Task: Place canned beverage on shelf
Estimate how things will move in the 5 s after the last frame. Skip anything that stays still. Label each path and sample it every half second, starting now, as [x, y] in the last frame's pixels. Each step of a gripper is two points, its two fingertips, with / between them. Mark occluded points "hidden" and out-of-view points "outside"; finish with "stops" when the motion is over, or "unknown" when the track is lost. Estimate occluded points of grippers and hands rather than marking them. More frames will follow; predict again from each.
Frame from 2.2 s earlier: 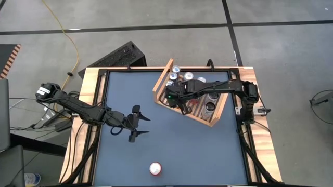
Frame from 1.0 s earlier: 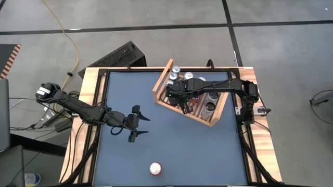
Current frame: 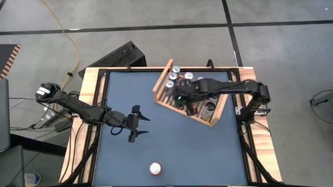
robot's left gripper: [150, 121]/[149, 132] [150, 122]/[149, 132] [150, 132]/[146, 142] [148, 135]/[144, 145] stops
robot's right gripper: [182, 98]/[182, 98] [185, 100]/[185, 100] [173, 143]/[172, 139] [163, 166]/[157, 152] [159, 178]/[151, 166] [160, 175]/[151, 164] [156, 166]/[149, 155] [155, 166]/[149, 152] [158, 174]/[150, 162] [157, 179]/[149, 167] [157, 178]/[149, 166]

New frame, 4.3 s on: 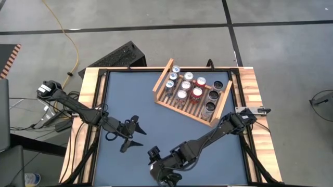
red soda can: [156, 169] hidden hidden hidden hidden hidden hidden hidden hidden hidden [182, 132]
robot's right gripper: [158, 178]/[150, 165] [156, 178]/[149, 165] [158, 176]/[151, 164] [158, 175]/[150, 163] [158, 175]/[151, 164] [157, 171]/[153, 164] [157, 163]/[155, 156] [163, 150]/[162, 143] [171, 143]/[170, 136] [177, 139]/[176, 132] [181, 129]/[183, 123]

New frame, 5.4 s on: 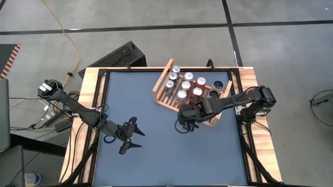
robot's right gripper: [186, 115]/[188, 109] [190, 108]/[192, 103] [190, 109]/[192, 104] [192, 105]/[195, 100] [191, 105]/[194, 100] [191, 102]/[195, 98] [193, 102]/[197, 98] [192, 102]/[196, 97] [191, 103]/[197, 97] [189, 103]/[195, 96] [192, 104]/[197, 95]

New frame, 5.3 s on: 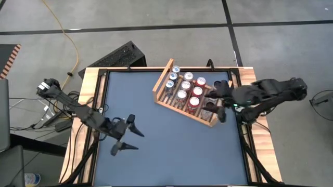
robot's left gripper: [145, 137]/[140, 148] [122, 135]/[112, 147] [118, 128]/[109, 140] [117, 125]/[108, 135] [114, 125]/[104, 134] [119, 130]/[111, 138] [121, 127]/[114, 137] [125, 123]/[120, 133] [127, 125]/[122, 135] stops
robot's right gripper: [202, 108]/[204, 97] [208, 114]/[208, 102] [218, 111]/[216, 101] [219, 113]/[216, 104] [223, 118]/[219, 109] [220, 121]/[216, 111] [217, 125]/[212, 116] [216, 127]/[212, 117] [214, 128]/[211, 118] stops

